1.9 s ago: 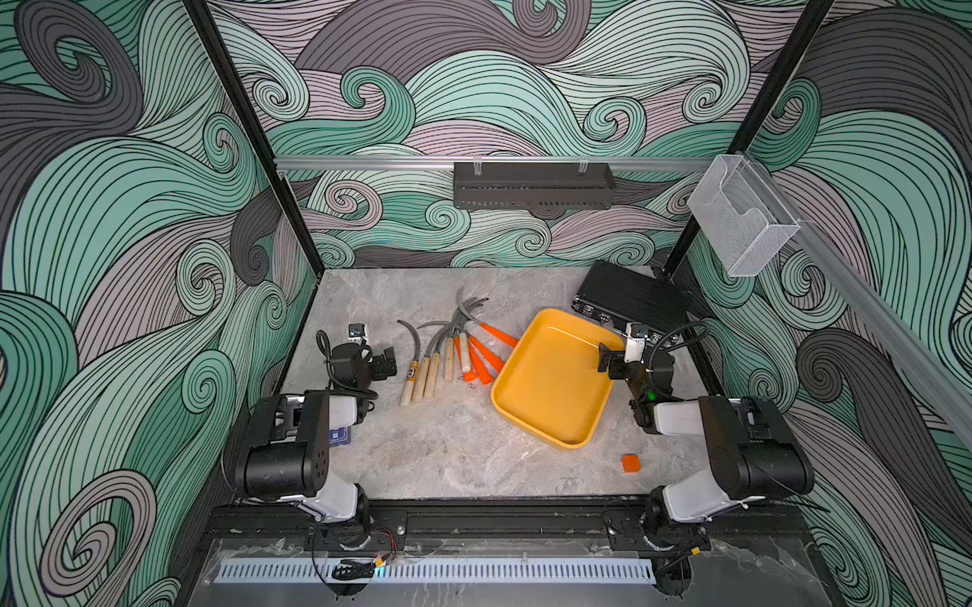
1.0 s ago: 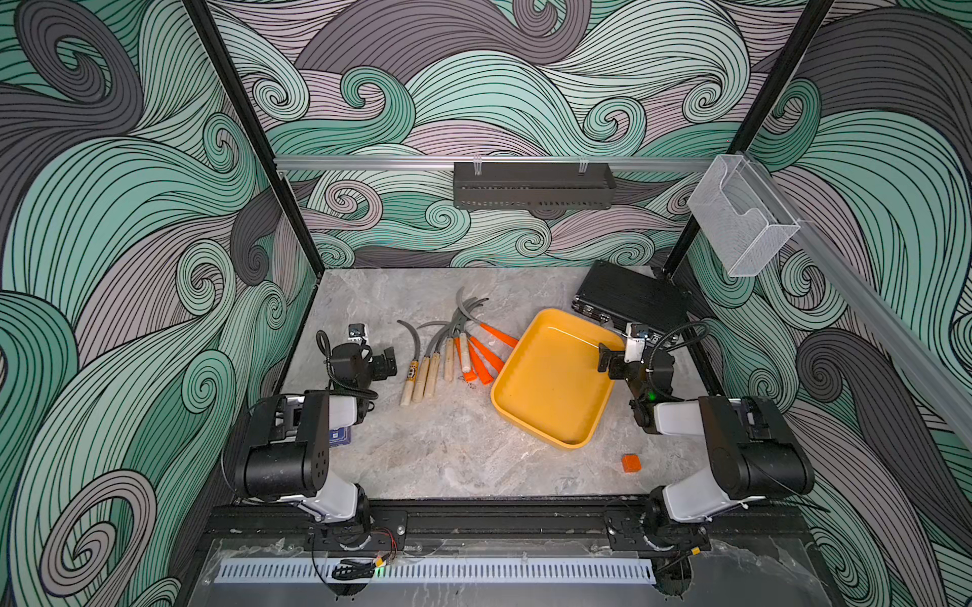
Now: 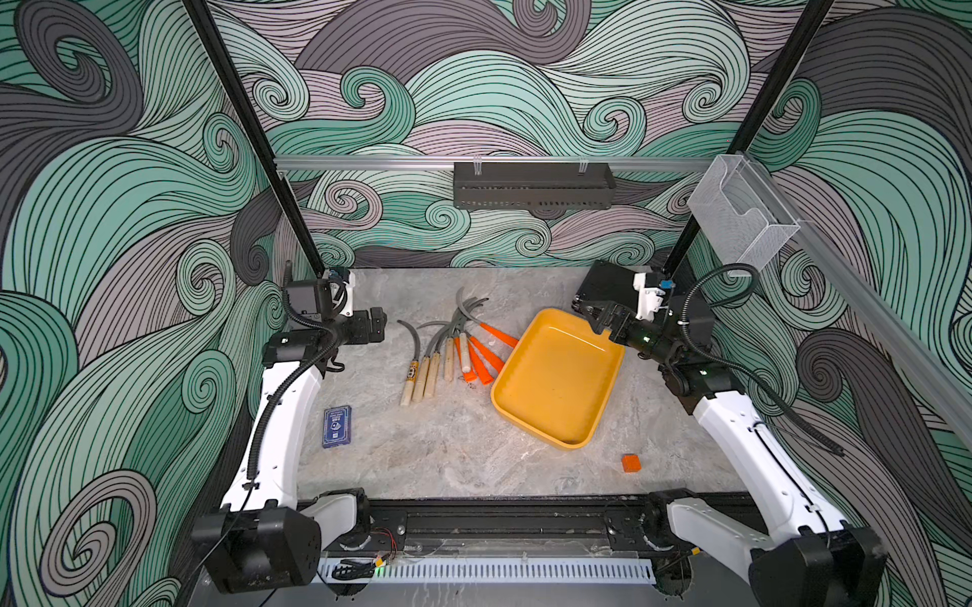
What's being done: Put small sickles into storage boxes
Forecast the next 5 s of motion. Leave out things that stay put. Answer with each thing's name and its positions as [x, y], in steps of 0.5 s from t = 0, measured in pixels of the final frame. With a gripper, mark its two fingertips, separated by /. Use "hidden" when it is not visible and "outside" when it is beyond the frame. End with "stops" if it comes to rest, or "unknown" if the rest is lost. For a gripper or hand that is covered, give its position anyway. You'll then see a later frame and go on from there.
robot's left gripper: [343, 319]/[385, 318] [351, 345]/[391, 348] [358, 349]/[397, 349] [368, 349]/[404, 348] [357, 336]/[395, 339] [346, 351]/[385, 358] [339, 351]/[381, 360] [334, 356]/[376, 366] [330, 364]/[372, 375] [328, 370]/[370, 380] [328, 372]/[371, 383]
robot's right gripper: [581, 304]/[605, 313] [537, 343]/[569, 345] [536, 366]/[556, 364] [493, 368]/[520, 368] [452, 342]/[475, 348] [457, 345]/[476, 346] [465, 358]/[483, 353] [461, 359]/[476, 354] stops

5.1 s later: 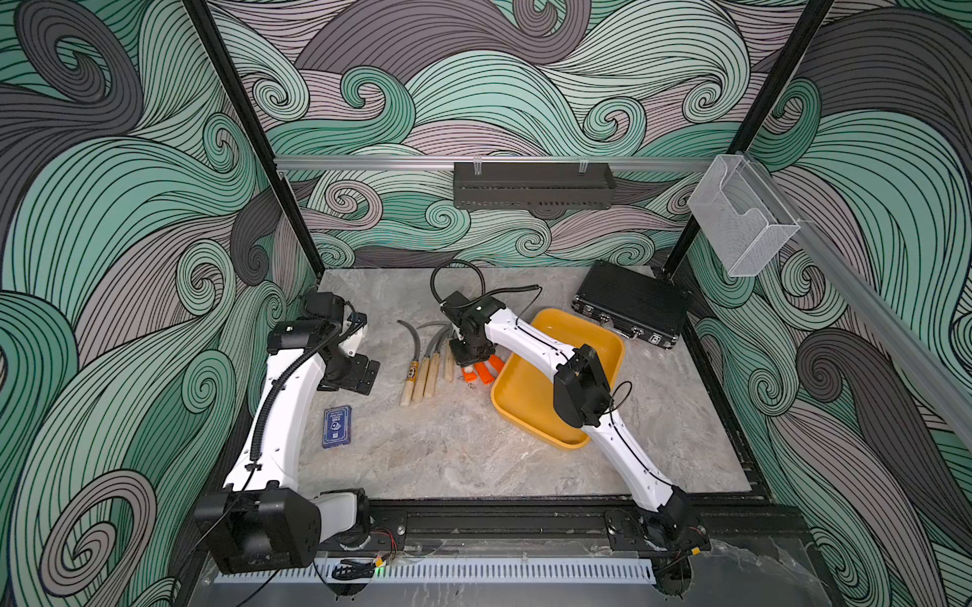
wooden-handled sickle: [463, 335] [465, 335] [465, 334] [462, 332] [458, 331] [453, 332] [447, 326] [445, 319] [450, 314] [481, 320] [532, 328]
robot's left gripper: [328, 372]/[371, 383] [329, 372]/[371, 383] [331, 373]/[373, 383] [332, 370]/[374, 380] [332, 369]/[374, 379] [332, 366]/[374, 377] [331, 364]/[373, 374] [331, 361]/[373, 372] [330, 358]/[373, 368] [327, 343]/[371, 354] [330, 331]/[373, 342]
robot's right gripper: [462, 363]/[473, 360] [463, 363]/[472, 361] [466, 364]/[473, 362] [465, 359]/[472, 359] [461, 359]/[468, 359] [456, 358]/[463, 359] [451, 347]/[458, 349] [449, 339]/[454, 343] [451, 336]/[456, 340] [481, 338]/[485, 342] [534, 355]/[539, 359]

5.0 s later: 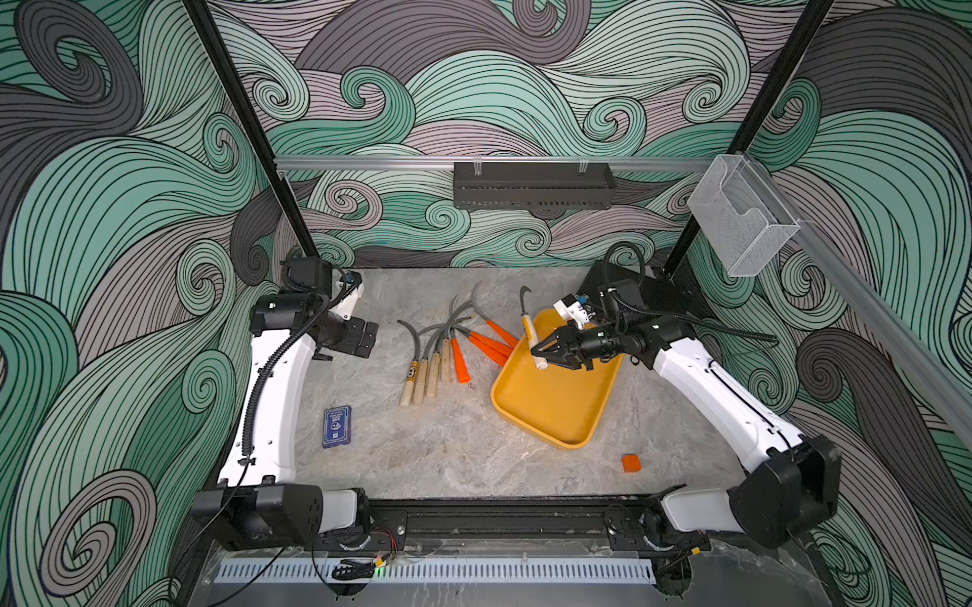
wooden-handled sickle: [530, 326] [556, 354] [560, 360] [550, 363] [542, 368] stops
robot's right gripper: [531, 353]/[535, 357] [554, 381]/[560, 385] [555, 384]/[562, 387] [542, 390]/[549, 393] [532, 394]/[543, 397] [534, 381]/[548, 384] [519, 379]/[549, 388] [512, 383]/[541, 393] [512, 375]/[532, 376] [494, 367]/[511, 365] [460, 359]/[476, 356]

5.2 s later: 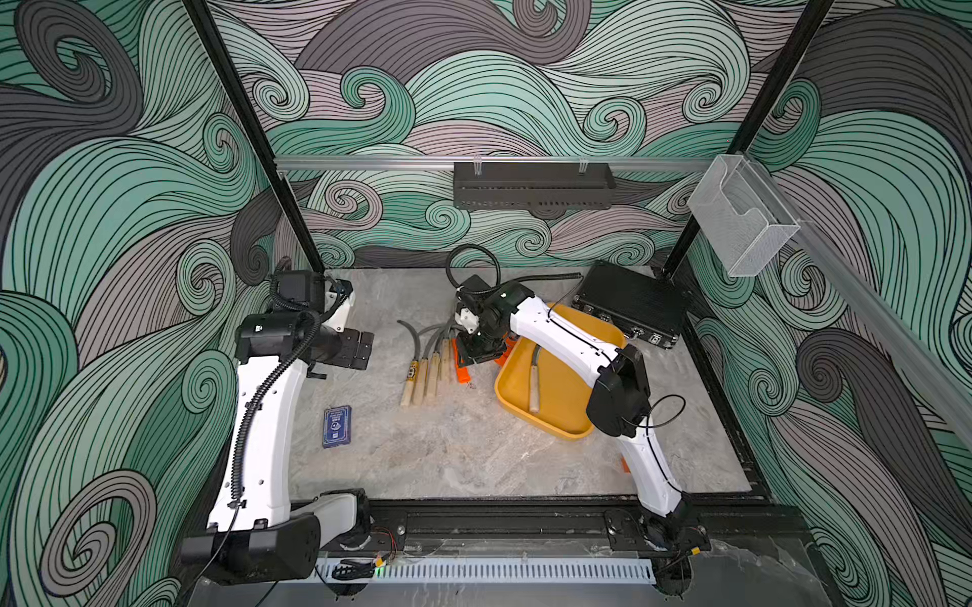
robot's right gripper: [460, 365]/[477, 361] [453, 364]/[470, 360] [472, 386]/[488, 380] [488, 391]/[503, 384] [480, 381]/[496, 375] [449, 365]/[465, 362] [440, 370]/[455, 366] [435, 366]/[451, 362] [439, 368]/[454, 363] stops

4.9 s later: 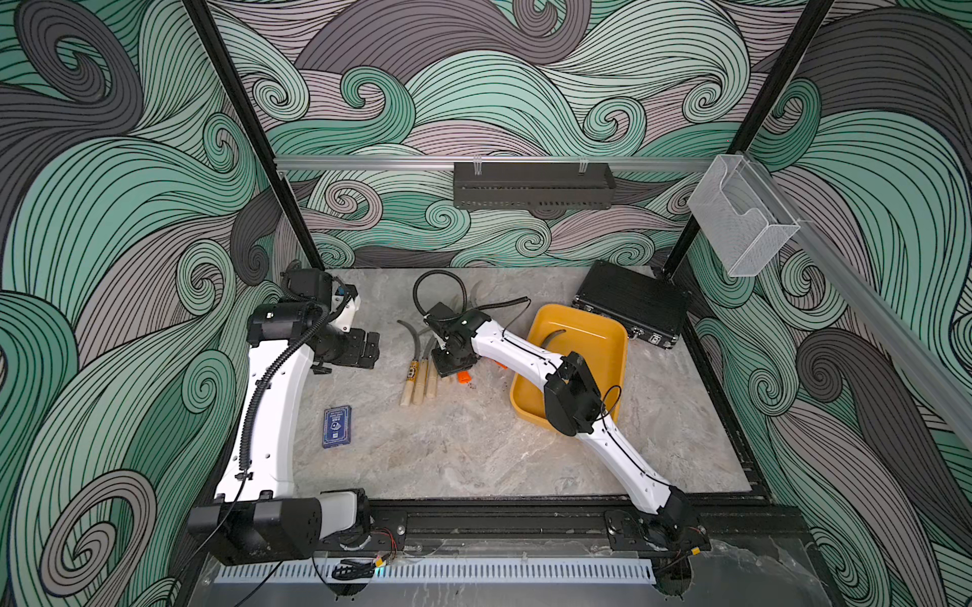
wooden-handled sickle: [448, 344] [447, 344] [447, 344] [447, 343] [443, 340] [438, 333] [434, 320] [454, 316] [503, 332] [551, 348] [564, 360]
robot's left gripper: [332, 351]/[377, 355] [333, 351]/[377, 355] [335, 351]/[379, 355] [337, 349]/[381, 353] [337, 345]/[381, 349] [336, 342]/[380, 346] [335, 337]/[379, 341] stops
robot's right gripper: [440, 372]/[453, 368] [440, 373]/[453, 369] [449, 374]/[455, 371] [455, 376]/[462, 373] [450, 371]/[458, 370] [441, 360]/[448, 360] [435, 352]/[442, 352] [445, 331]/[452, 332] [497, 350]/[504, 352] [550, 384]/[557, 386] [561, 393]/[568, 395]

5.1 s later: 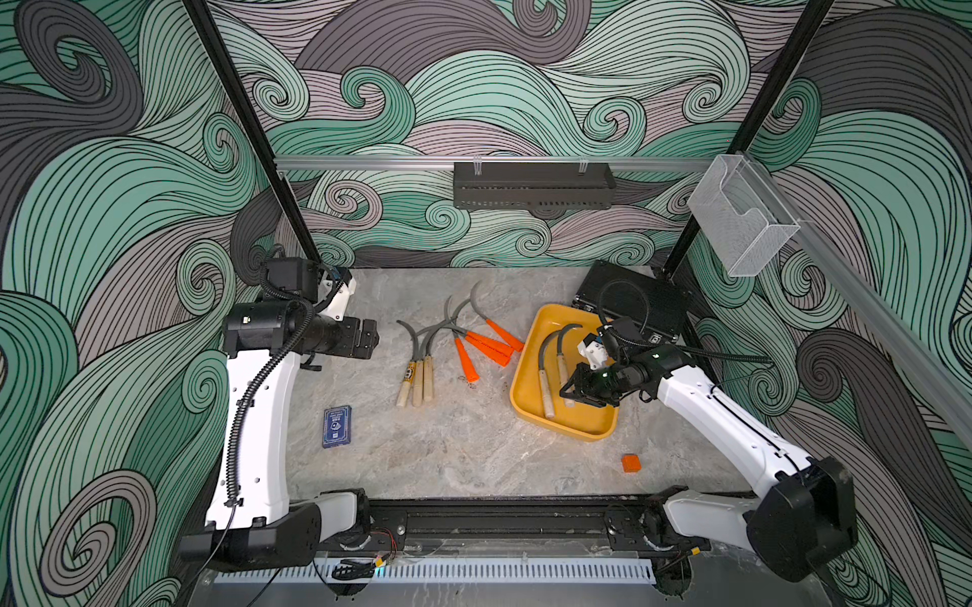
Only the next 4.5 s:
robot's left gripper: [331, 335]/[377, 340] [331, 341]/[377, 346] [332, 345]/[378, 350] [335, 349]/[380, 353] [338, 349]/[383, 353] [338, 349]/[383, 353] [340, 357]/[384, 360] [340, 368]/[382, 372] [341, 377]/[381, 383] [347, 381]/[387, 384]

